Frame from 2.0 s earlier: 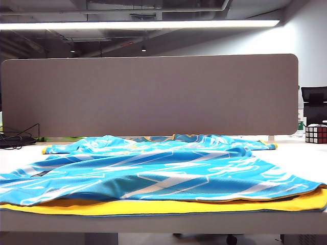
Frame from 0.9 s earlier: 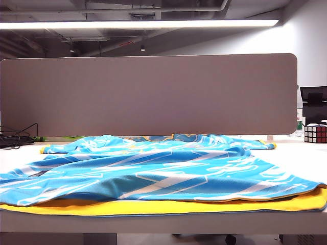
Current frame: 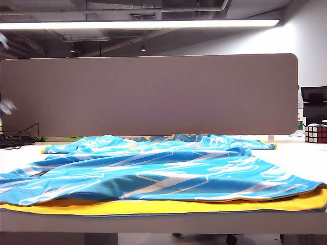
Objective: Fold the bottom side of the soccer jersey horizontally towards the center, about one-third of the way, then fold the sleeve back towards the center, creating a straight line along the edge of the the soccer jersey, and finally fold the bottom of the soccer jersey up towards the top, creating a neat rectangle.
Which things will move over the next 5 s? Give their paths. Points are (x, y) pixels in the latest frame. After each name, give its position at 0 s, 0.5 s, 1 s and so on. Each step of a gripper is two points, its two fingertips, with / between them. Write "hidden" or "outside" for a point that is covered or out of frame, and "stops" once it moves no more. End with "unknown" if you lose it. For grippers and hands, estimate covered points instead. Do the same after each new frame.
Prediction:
blue and yellow soccer jersey: (161, 176) (161, 176) (161, 176) (161, 176) (160, 177) (158, 177) (157, 178) (153, 179) (158, 163) (159, 152) (162, 157)
robot's left gripper: outside outside outside outside/(2, 171) outside/(20, 173) outside/(22, 174) (4, 194)/(6, 193) outside outside (23, 82)/(25, 79) (71, 130)/(82, 112)
robot's right gripper: outside outside (319, 174)/outside (308, 172)/outside (299, 170)/outside (271, 171)/(299, 194) (291, 191)/(291, 191) (300, 132)/(302, 134) outside (274, 80)/(276, 81) (225, 95)/(239, 108)

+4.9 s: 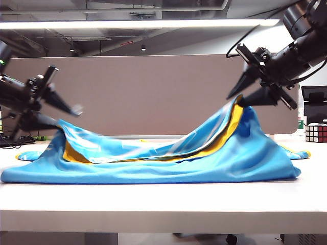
blue and yellow soccer jersey: (162, 156) (158, 163) (158, 163) (158, 163) (157, 163) (155, 165) (162, 138) (160, 142) (163, 145) (166, 155) (166, 159)
robot's left gripper: (70, 127)/(77, 116) (38, 132)/(62, 108) outside/(30, 154) (10, 185)/(45, 159) (21, 185)/(39, 172) (11, 179)/(14, 177) outside (16, 100)/(19, 98) (65, 122)/(66, 120) (71, 107)/(83, 95) (60, 58)/(68, 50)
robot's right gripper: (228, 98)/(235, 106) (250, 84)/(276, 102) (281, 139)/(316, 158) (270, 157)/(303, 178) (265, 162)/(287, 178) (282, 161)/(284, 162) outside (290, 100)/(292, 102) (245, 110)/(247, 111) (238, 89)/(250, 99) (257, 28)/(267, 36)

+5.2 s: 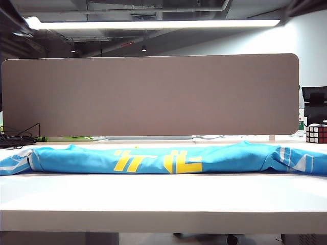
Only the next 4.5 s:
robot's left gripper: (31, 33)/(34, 31) (10, 52)/(13, 51) outside outside outside outside outside outside outside outside
robot's right gripper: (289, 13)/(290, 14) outside outside outside outside outside outside outside stops

